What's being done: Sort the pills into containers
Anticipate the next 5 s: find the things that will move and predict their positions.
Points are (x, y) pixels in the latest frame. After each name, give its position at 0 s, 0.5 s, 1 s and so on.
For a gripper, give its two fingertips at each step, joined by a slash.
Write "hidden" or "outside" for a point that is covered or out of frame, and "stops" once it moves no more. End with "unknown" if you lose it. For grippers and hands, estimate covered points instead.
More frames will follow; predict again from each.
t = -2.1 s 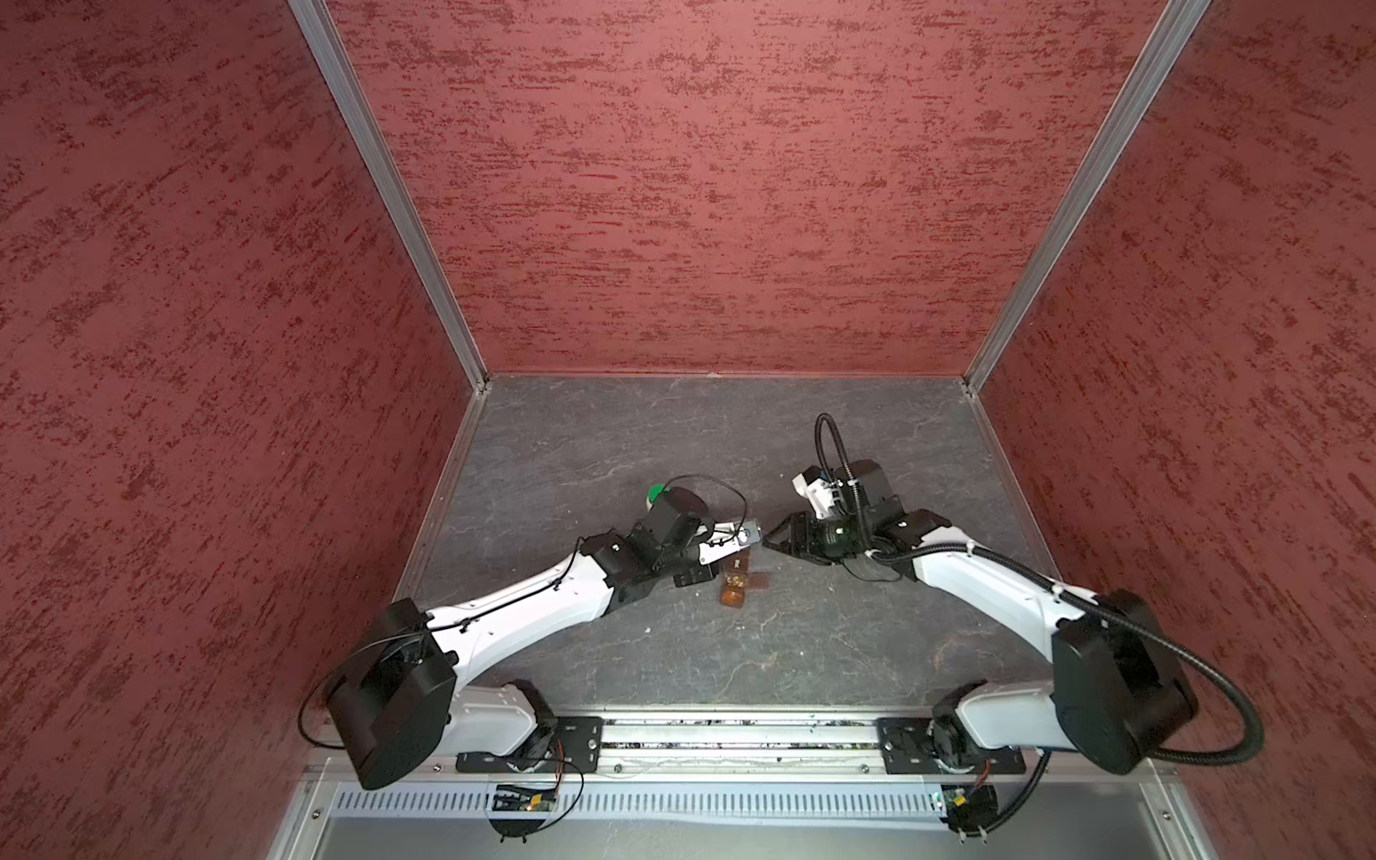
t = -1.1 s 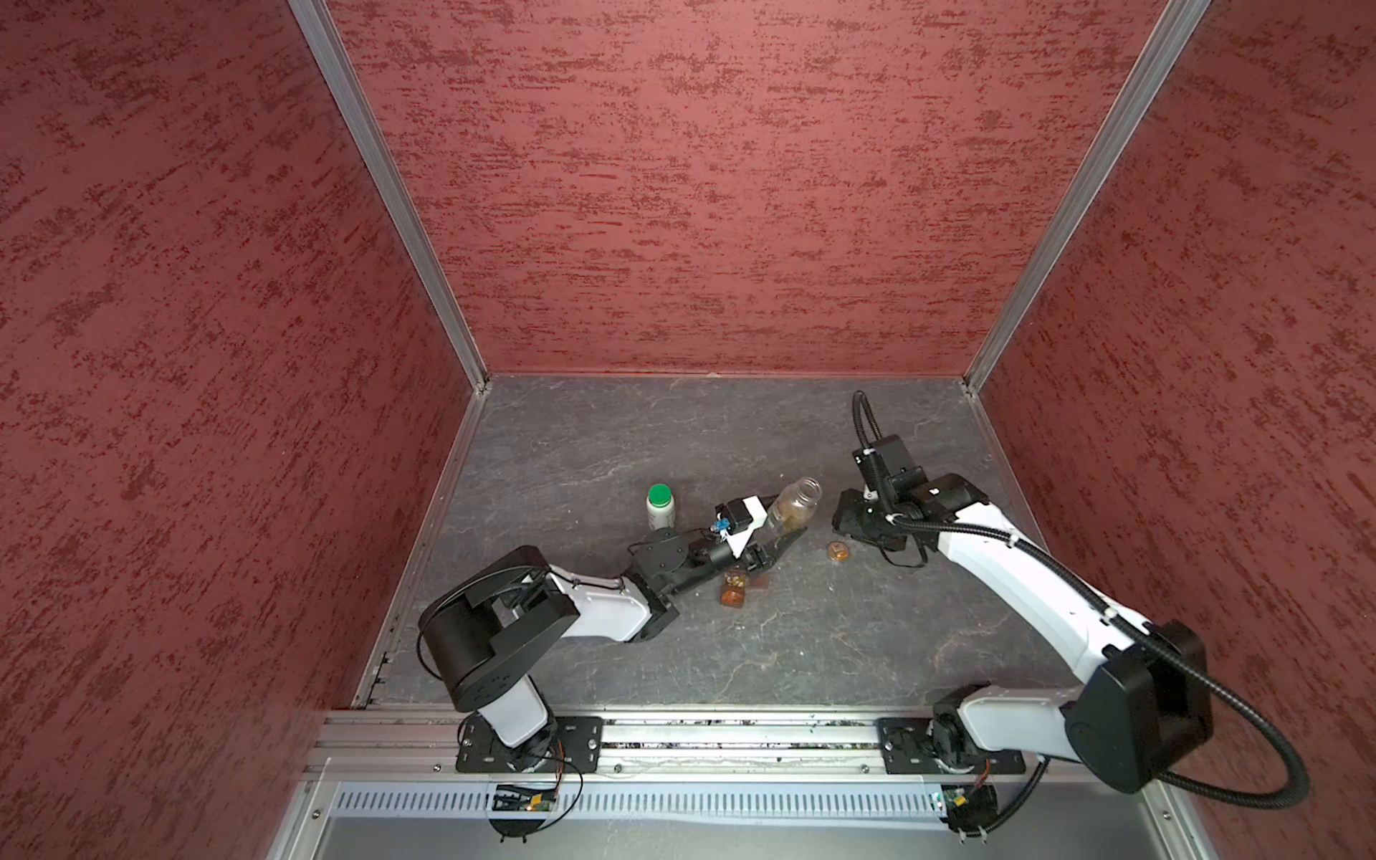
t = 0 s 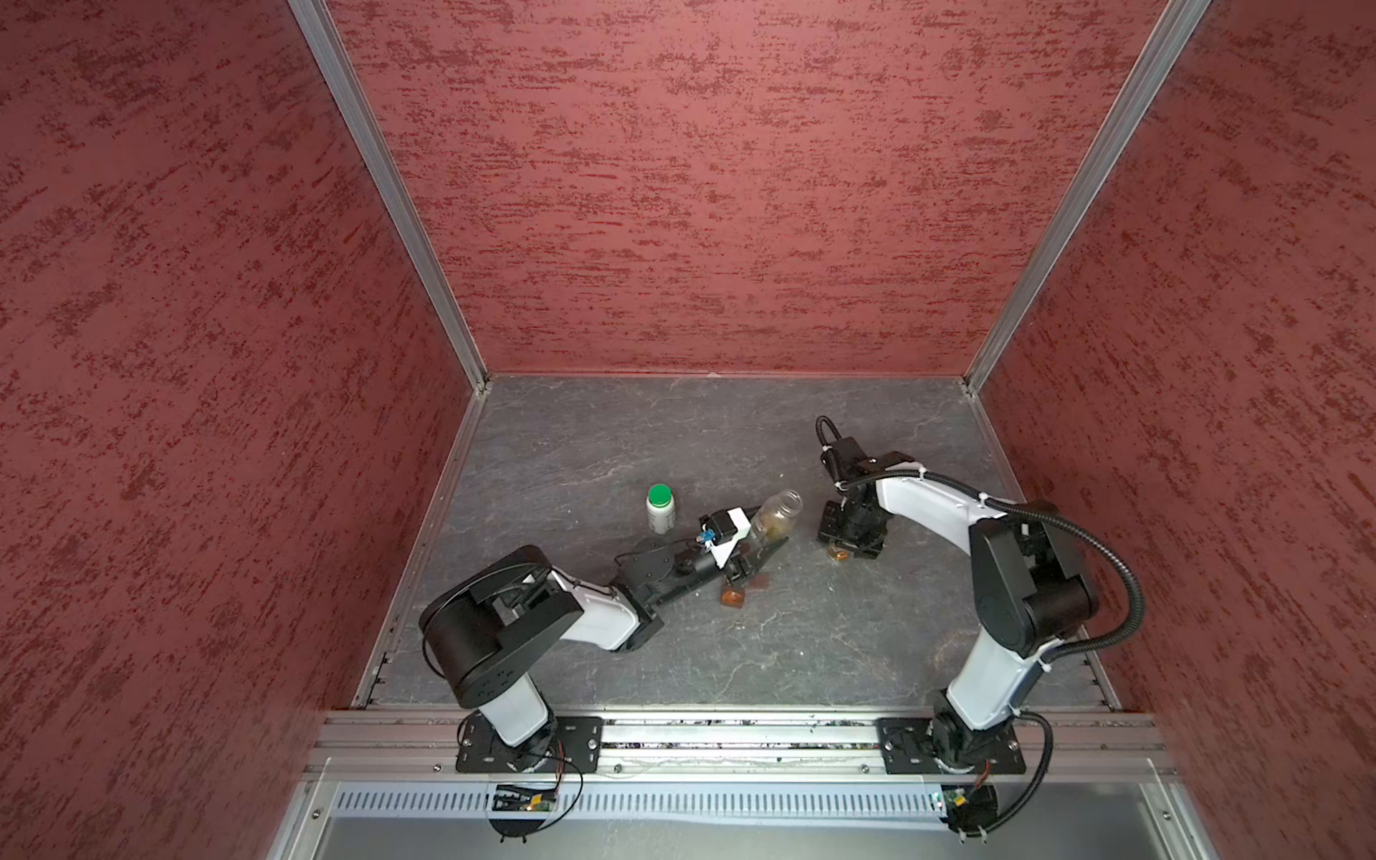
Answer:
orange bottle cap: (839, 553) (839, 553) (841, 553) (843, 515) (837, 480) (823, 486) (826, 494) (822, 500) stops
robot's right gripper: (827, 544)/(855, 554) (827, 545)/(850, 553) (829, 549)/(849, 555) (833, 512)/(853, 519) (828, 468)/(848, 476) (811, 475)/(830, 482) (811, 486)/(830, 493) (807, 492)/(827, 499) (800, 497)/(820, 504) stops

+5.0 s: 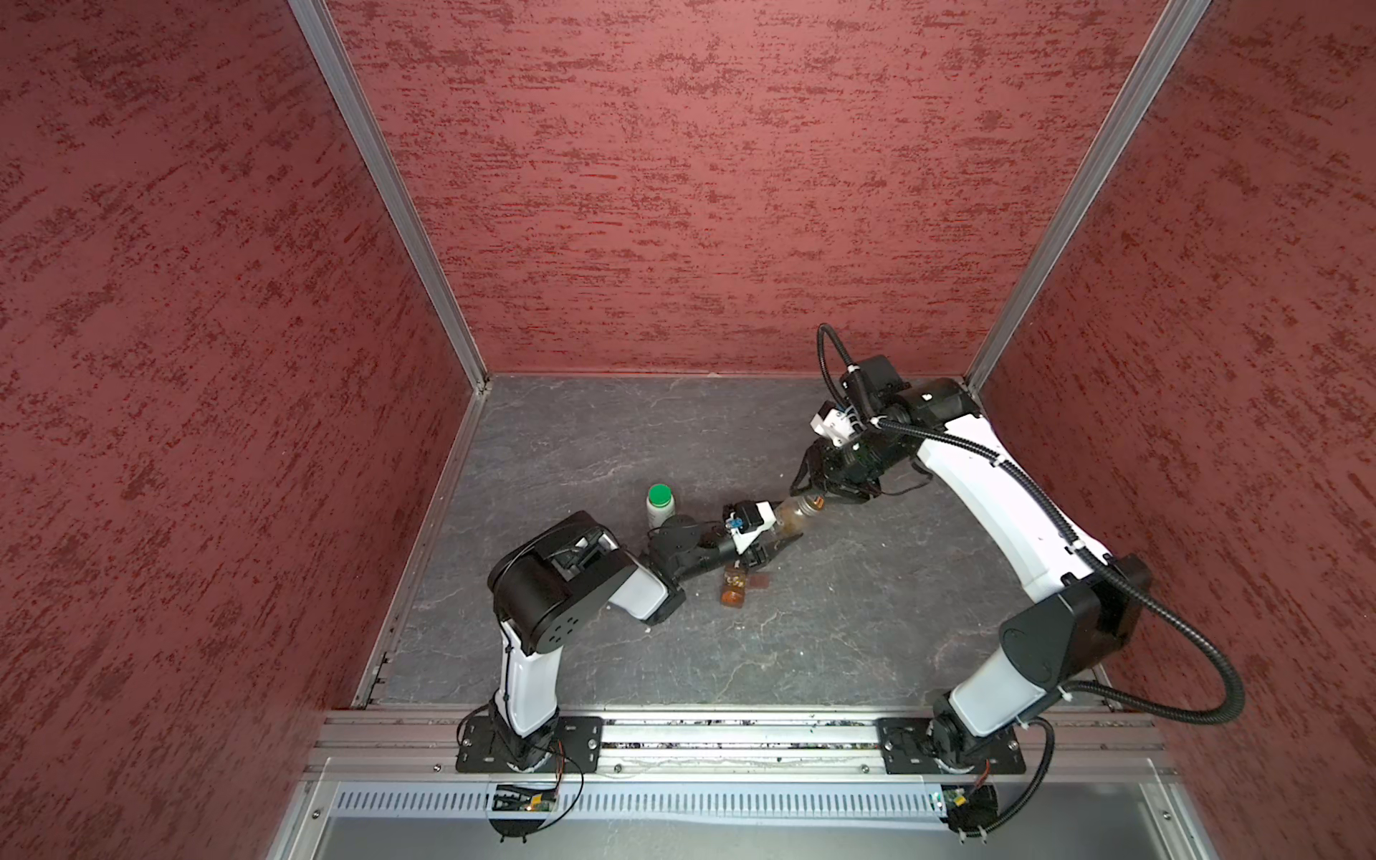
orange bottle cap: (815, 503) (815, 501) (814, 498) (813, 494) (804, 495) (793, 492) stops
robot's right gripper: (792, 493)/(815, 500) (789, 493)/(815, 500) (794, 494)/(821, 501) (795, 481)/(825, 488) (782, 490)/(809, 495) (783, 487)/(816, 490) (773, 477)/(806, 479) (777, 500)/(808, 500) (779, 469)/(814, 471) (772, 494)/(803, 495) (786, 480)/(821, 481)

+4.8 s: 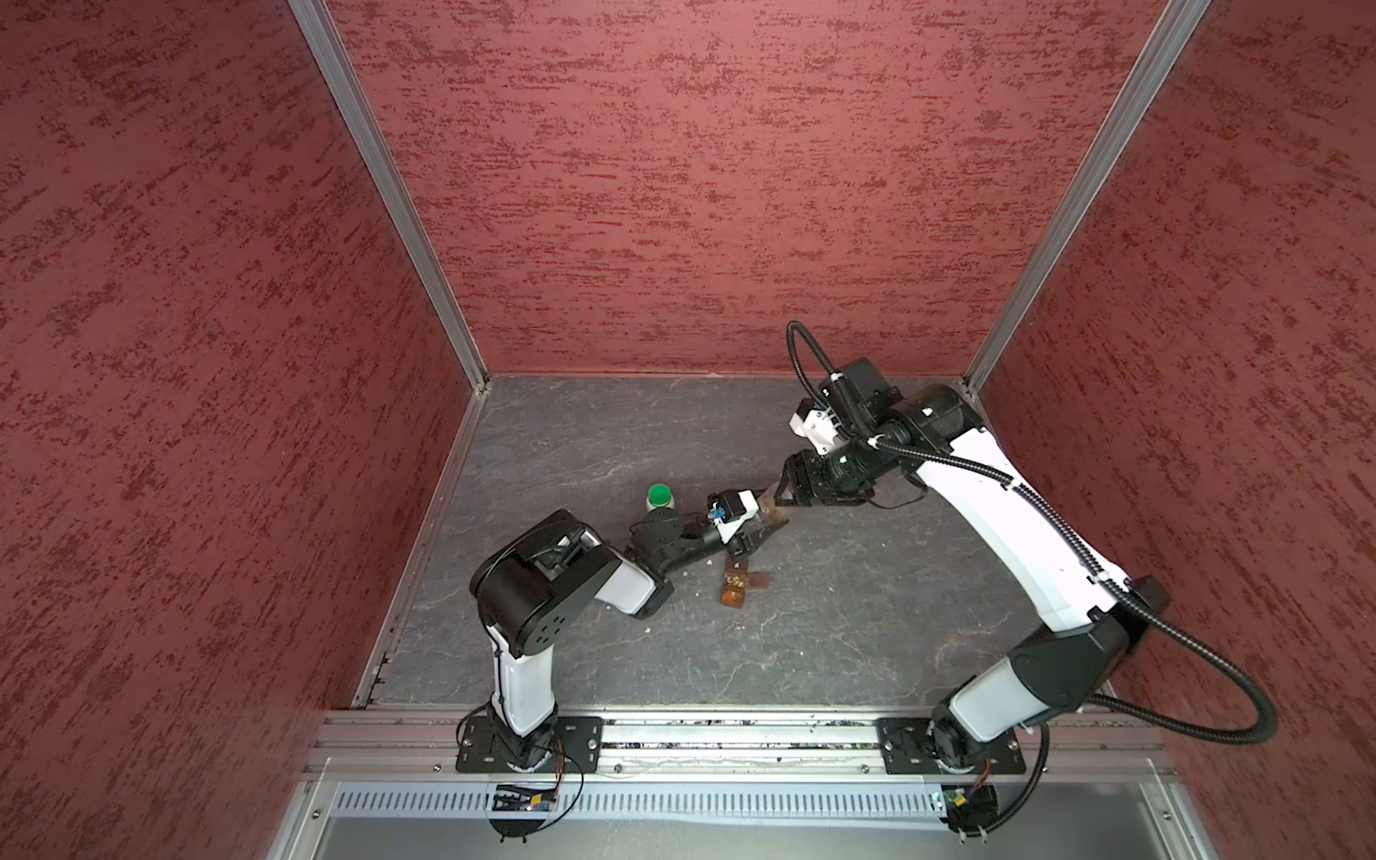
clear pill bottle: (772, 510) (776, 506) (776, 508) (772, 509) (770, 508) (768, 507) (777, 501) (790, 489) (796, 482) stops
orange bottle cap: (789, 494) (795, 490) (791, 491) (786, 492) (784, 491) (783, 490) (787, 488) hidden hidden hidden (802, 460)
robot's left gripper: (772, 491)/(785, 518) (772, 491)/(785, 518) (772, 491)/(785, 518) (771, 490)/(784, 517) (768, 492)/(782, 518) (767, 490)/(781, 517) (757, 483)/(785, 532) (731, 485)/(766, 535) (701, 481)/(742, 521) (670, 482)/(709, 503) (664, 507)/(699, 523)
robot's right gripper: (778, 500)/(811, 500) (772, 471)/(806, 472) (765, 488)/(796, 487) (771, 495)/(803, 492) (777, 495)/(800, 492) (775, 491)/(796, 490) (784, 488)/(806, 487) (792, 479)/(814, 478) (800, 474)/(821, 474) stops

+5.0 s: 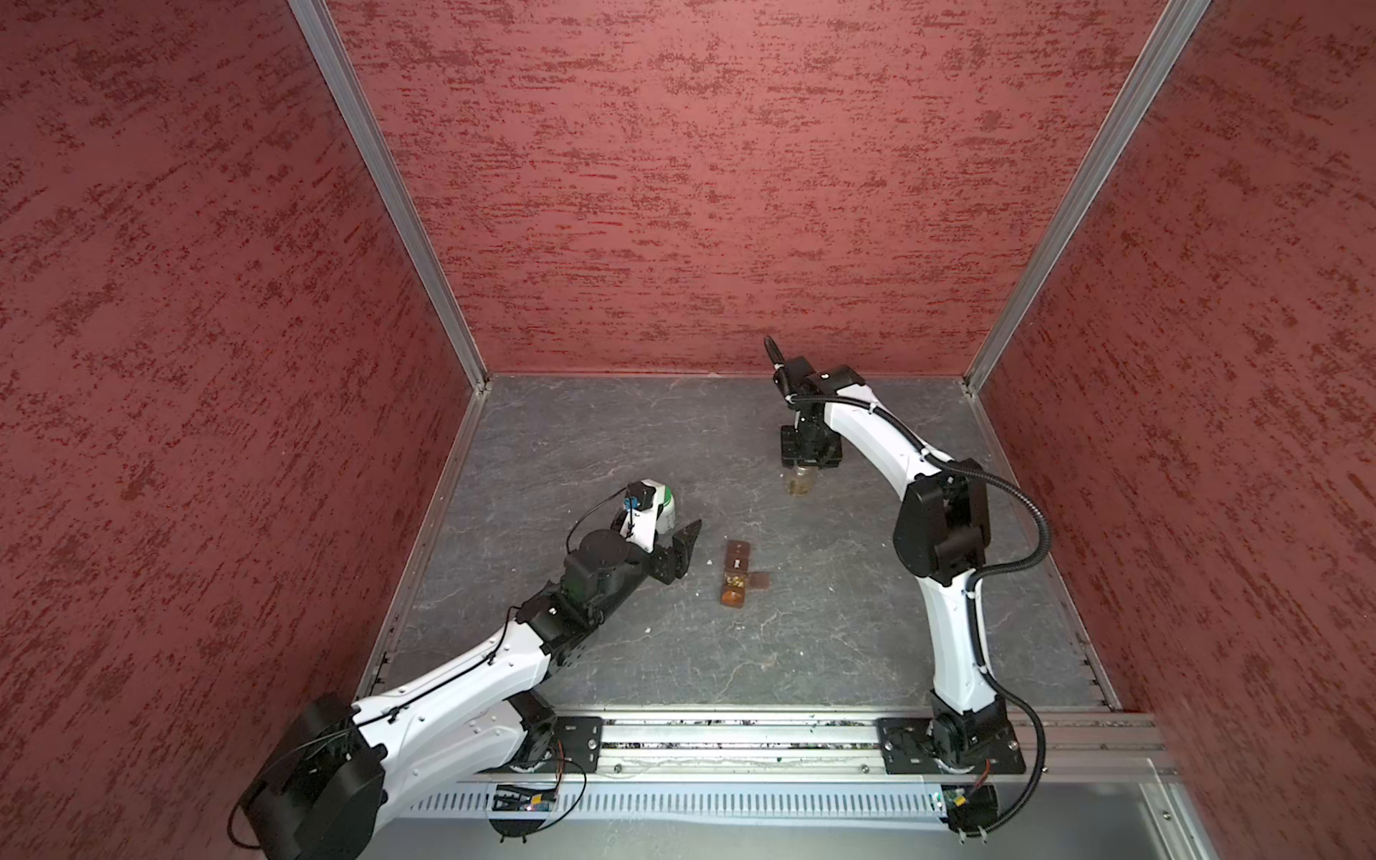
robot's left gripper: (664, 507)/(699, 523) (677, 530)/(705, 541) (698, 594)/(717, 598) (694, 597)/(707, 597) (703, 585)/(716, 585) (710, 584)/(723, 585) (699, 583)/(713, 583) (704, 575)/(718, 574) (715, 580)/(725, 578) stops
robot's right gripper: (795, 465)/(821, 465) (807, 451)/(836, 453) (795, 554)/(812, 557) (773, 585)/(785, 588) (774, 588)/(784, 590) (751, 572)/(761, 574) (739, 580)/(752, 583) stops

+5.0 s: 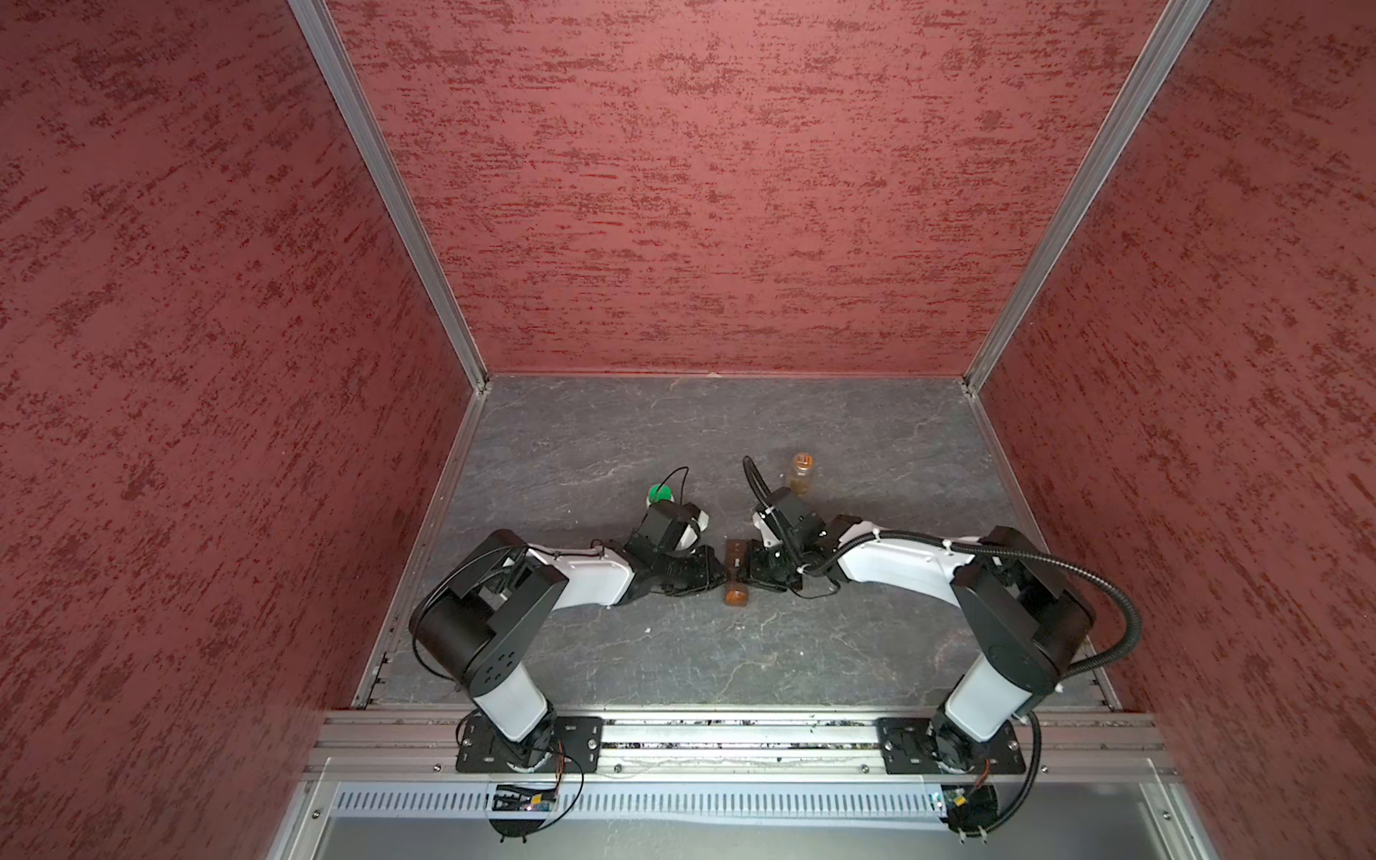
robot's left gripper: (726, 579)/(731, 578) (728, 580)/(732, 579) (729, 578)/(732, 577) (721, 566)/(732, 565) (641, 466)/(662, 466) (525, 480)/(565, 463) (476, 516)/(528, 485) (517, 506)/(571, 493) (532, 485)/(586, 481) stops
robot's right gripper: (736, 579)/(746, 582) (738, 579)/(745, 581) (740, 578)/(747, 580) (747, 563)/(760, 566) (818, 471)/(838, 476) (909, 458)/(950, 470) (914, 482)/(961, 497) stops

